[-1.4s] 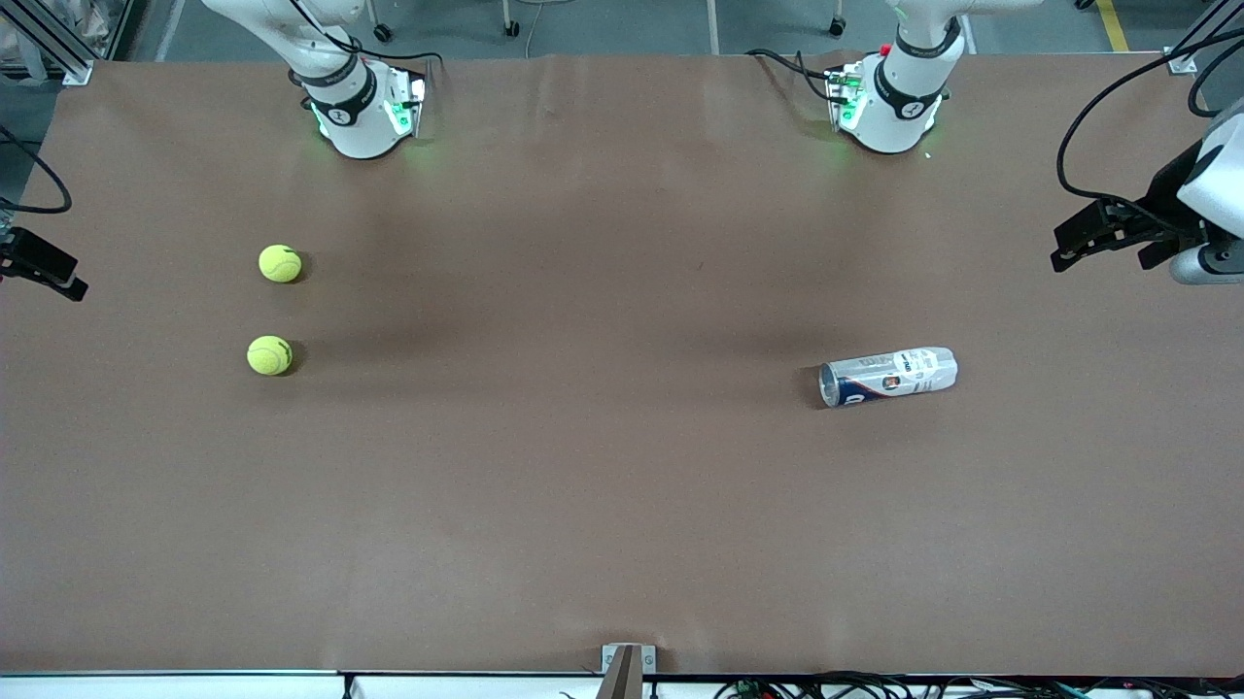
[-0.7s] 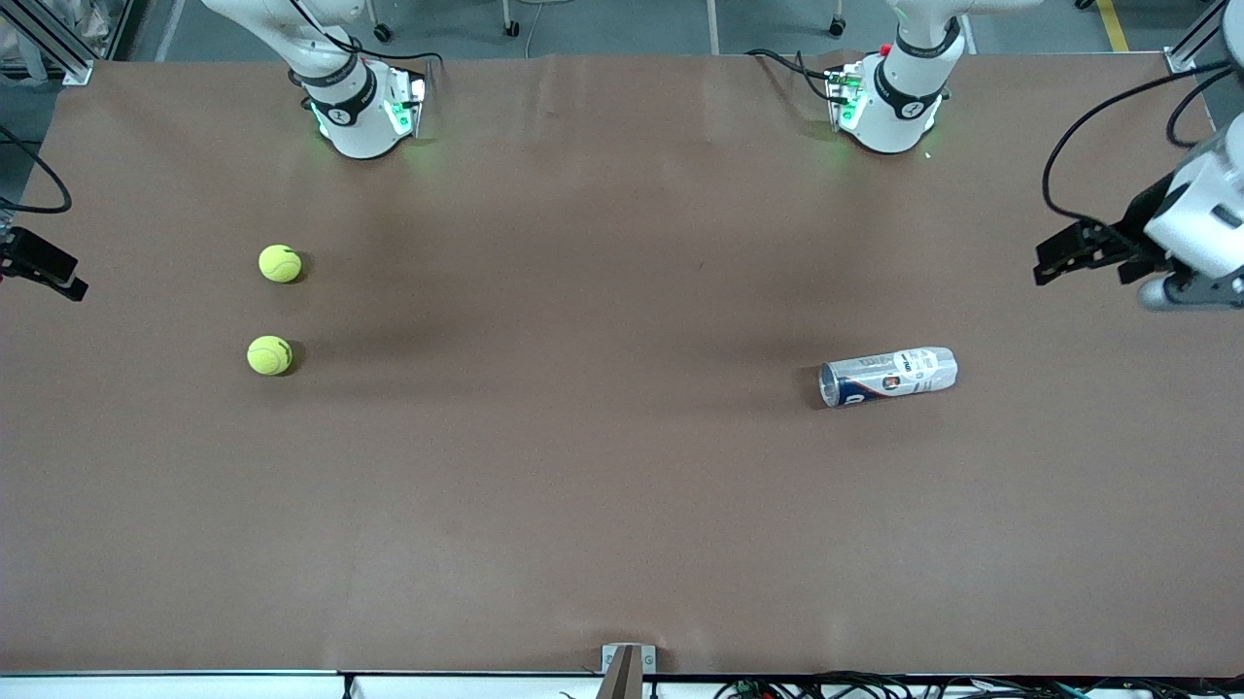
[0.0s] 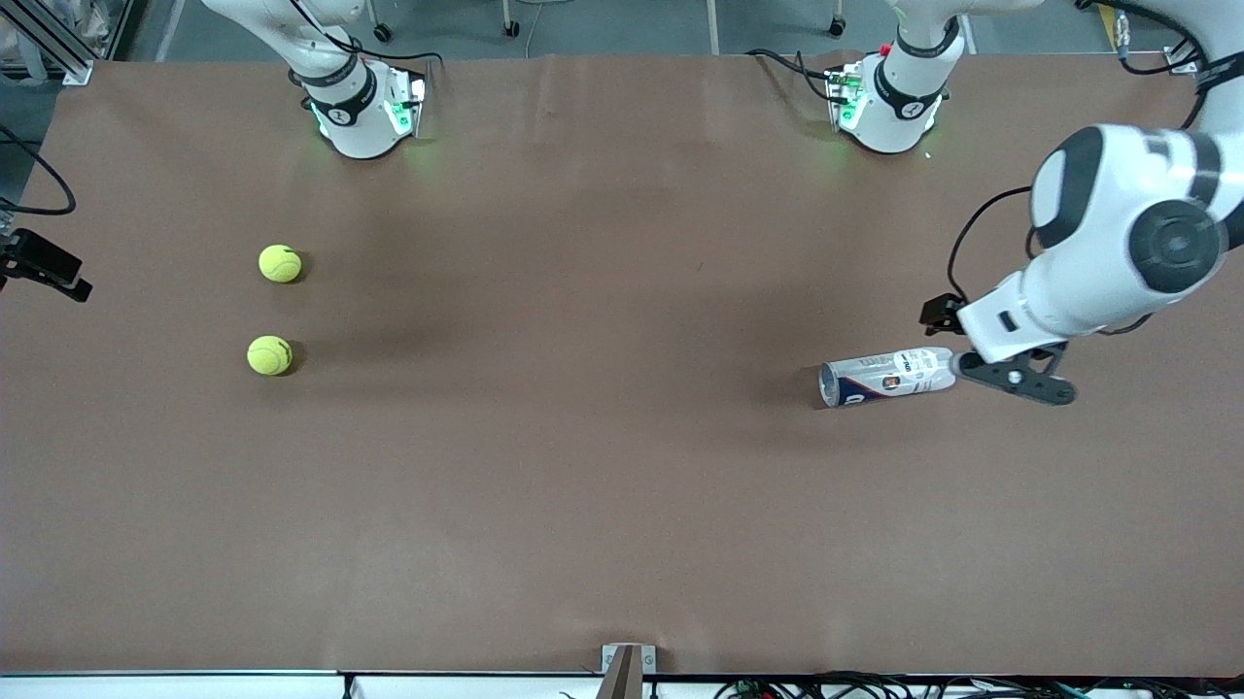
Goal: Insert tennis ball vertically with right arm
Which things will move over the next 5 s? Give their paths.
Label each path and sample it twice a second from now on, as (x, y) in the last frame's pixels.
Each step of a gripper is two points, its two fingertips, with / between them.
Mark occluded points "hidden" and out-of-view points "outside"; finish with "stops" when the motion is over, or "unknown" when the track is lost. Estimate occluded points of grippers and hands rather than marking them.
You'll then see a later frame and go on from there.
yellow tennis ball: (280, 262) (280, 262) (280, 262) (280, 262) (280, 262) (280, 262) (279, 263) (279, 263) (269, 264) (220, 266) (221, 292)
clear tennis ball can: (888, 375) (888, 375) (888, 375) (888, 375) (886, 376) (885, 377) (876, 378) (867, 379) (842, 376) (752, 353) (662, 365)
robot's left gripper: (929, 330)/(993, 351) (919, 333)/(964, 372) (911, 340)/(939, 388) (896, 340)/(916, 389) (883, 341)/(898, 390) (878, 344)/(892, 392) (879, 347)/(892, 393) (878, 356)/(889, 393) (843, 365)/(849, 396) (747, 335)/(754, 369) (652, 355)/(661, 389)
robot's right gripper: (5, 288)/(85, 295) (59, 308)/(131, 315) (144, 280)/(202, 283) (193, 278)/(240, 277) (226, 263)/(270, 261) (241, 258)/(284, 257) (251, 263)/(293, 261) (256, 258)/(294, 257) (259, 261)/(288, 260) (209, 260)/(239, 260) (168, 285)/(199, 281)

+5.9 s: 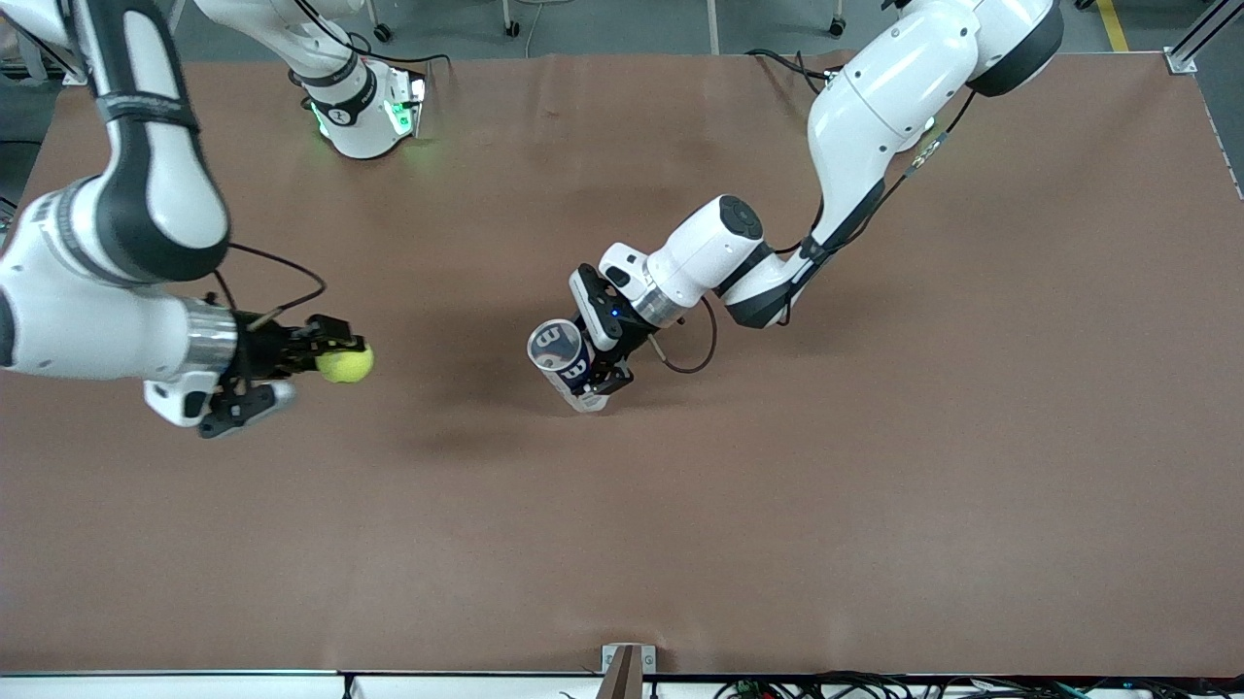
yellow tennis ball: (344, 359) (451, 359) (526, 338) (546, 338) (554, 347) (556, 352) (558, 358) (563, 369) (568, 379) stops
robot's right gripper: (332, 362)/(364, 344) (437, 359)/(475, 345) (514, 330)/(553, 320) (525, 331)/(564, 321) (525, 336)/(572, 323) (466, 363)/(525, 354) (243, 412)/(305, 415) (187, 409)/(242, 408) (224, 368)/(273, 366) (236, 354)/(284, 352) (246, 351)/(283, 349)

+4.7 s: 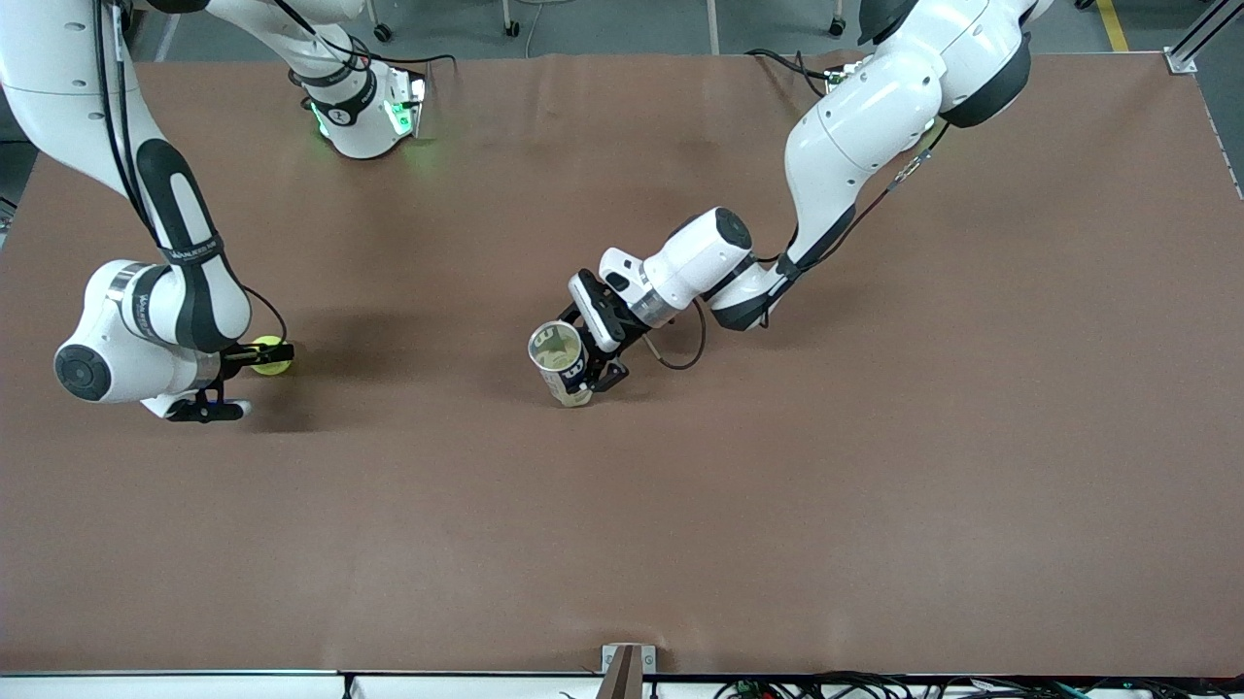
yellow tennis ball: (270, 355) (270, 356) (268, 373) (382, 370) (511, 356) (548, 349) (549, 352) (558, 357) (562, 360) (567, 363) (572, 365)
robot's left gripper: (549, 353)/(567, 391) (548, 354)/(567, 392) (548, 354)/(566, 392) (548, 354)/(566, 392) (548, 354)/(566, 392) (547, 354)/(566, 392) (547, 354)/(566, 392) (548, 354)/(566, 392) (547, 349)/(570, 395) (552, 351)/(576, 396) (579, 361)/(603, 406)
robot's right gripper: (240, 351)/(286, 349) (249, 350)/(280, 349) (244, 369)/(276, 367) (366, 369)/(393, 360) (494, 352)/(524, 345) (528, 345)/(558, 339) (523, 345)/(559, 338) (509, 348)/(556, 339) (315, 375)/(366, 378) (127, 348)/(200, 357) outside/(47, 325)

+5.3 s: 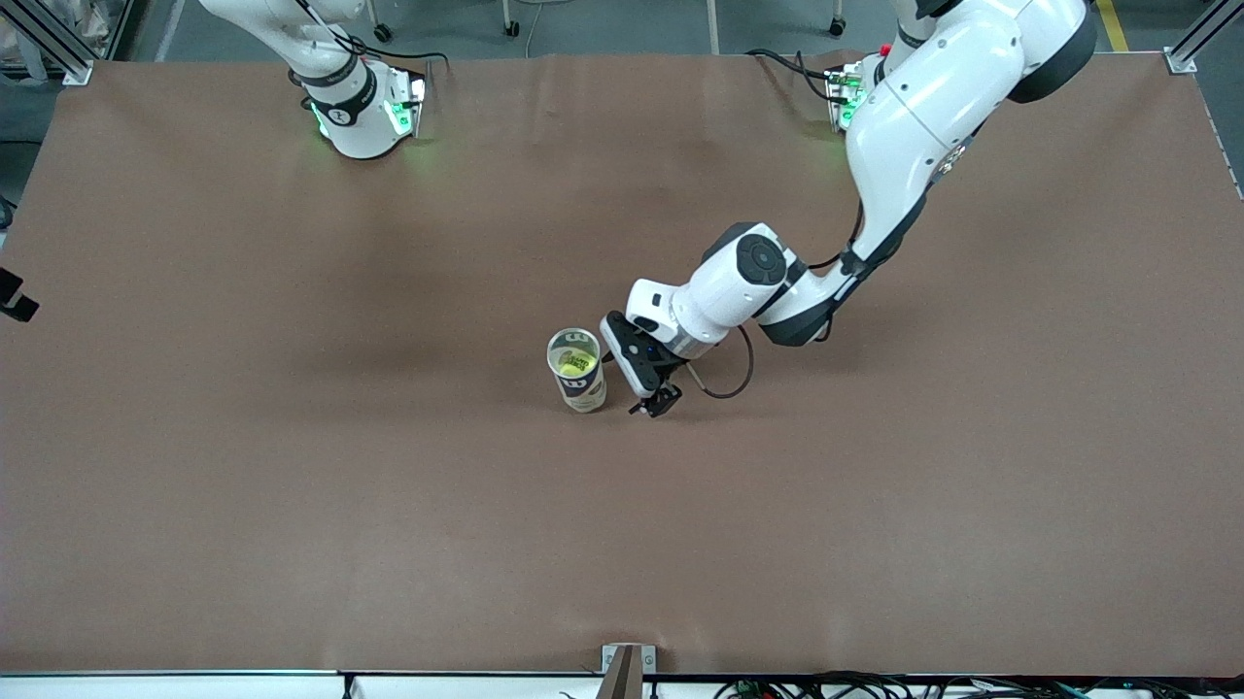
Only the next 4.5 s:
robot's left gripper: (604, 363)/(630, 410) (654, 365)/(685, 411) (755, 392)/(812, 424) (960, 403)/(1032, 414) (1060, 318)/(1150, 315) (1059, 242)/(1144, 239) (1048, 197)/(1131, 195) (1044, 206)/(1126, 205) (1051, 209)/(1134, 208) (1054, 217)/(1138, 214)
robot's right gripper: outside/(29, 314) outside/(48, 288) outside/(72, 284) (11, 256)/(91, 261) (0, 251)/(83, 256) (11, 255)/(94, 258) stops

